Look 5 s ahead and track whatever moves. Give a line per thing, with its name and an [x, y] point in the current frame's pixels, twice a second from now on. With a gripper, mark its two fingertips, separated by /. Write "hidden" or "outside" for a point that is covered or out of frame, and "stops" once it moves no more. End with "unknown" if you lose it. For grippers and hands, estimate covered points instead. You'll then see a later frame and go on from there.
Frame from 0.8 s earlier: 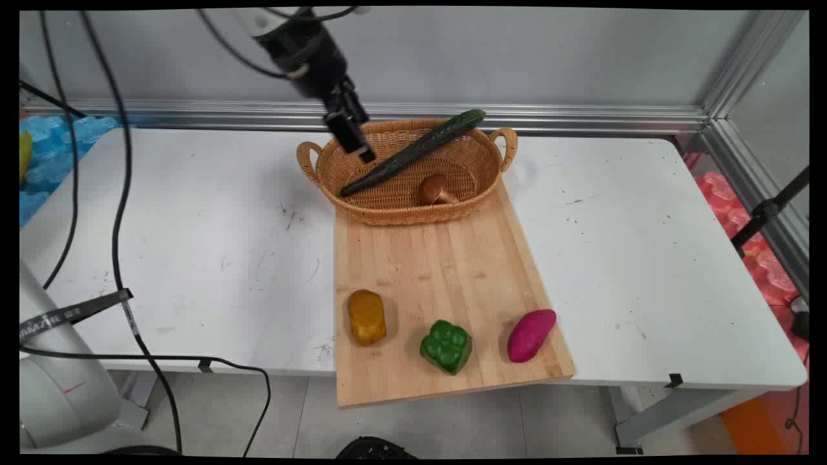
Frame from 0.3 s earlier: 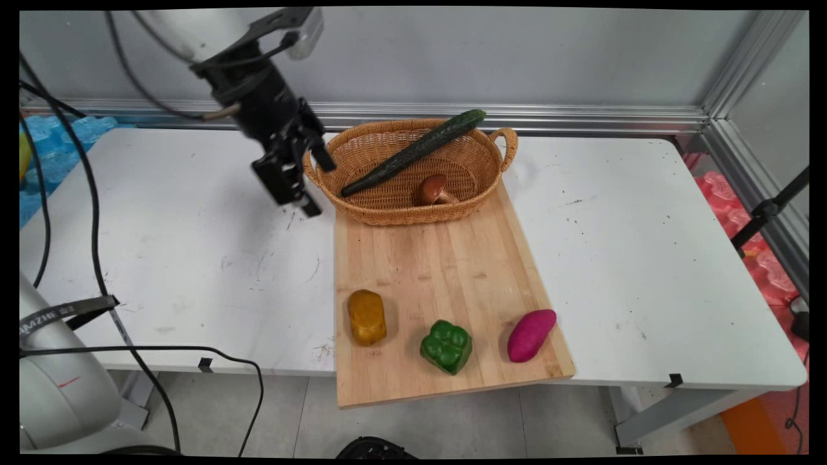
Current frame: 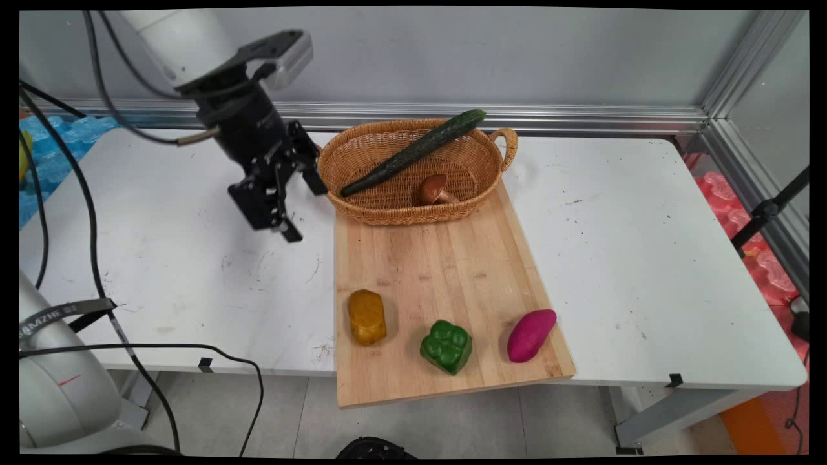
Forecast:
yellow-brown potato: [367, 318] [367, 318] [367, 318] [367, 318] [367, 318] [365, 319] [363, 317] [368, 296] [379, 260] [390, 219] [392, 177]
robot gripper: [297, 240]/[322, 194] [297, 274]/[337, 228] [313, 296]/[360, 255] [328, 311]/[379, 275] [335, 321]/[388, 289] [341, 326]/[386, 304] [342, 324]/[380, 309] [350, 304]/[385, 287] [363, 271]/[392, 246] [376, 233]/[395, 202] [380, 192]/[388, 160]

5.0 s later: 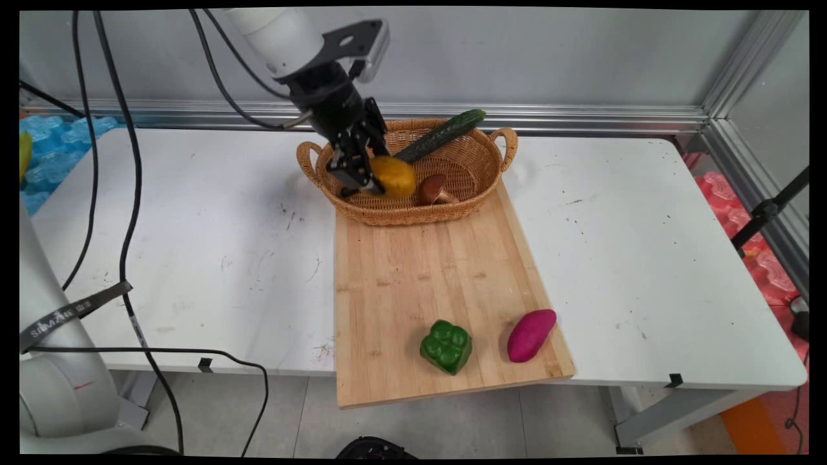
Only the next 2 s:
yellow-brown potato: [392, 177] [380, 146] [367, 122] [358, 123] [355, 134]
robot gripper: [380, 192]/[388, 160] [373, 161]/[375, 133] [367, 135]/[363, 112] [363, 134]/[358, 116] [362, 145]/[358, 127]

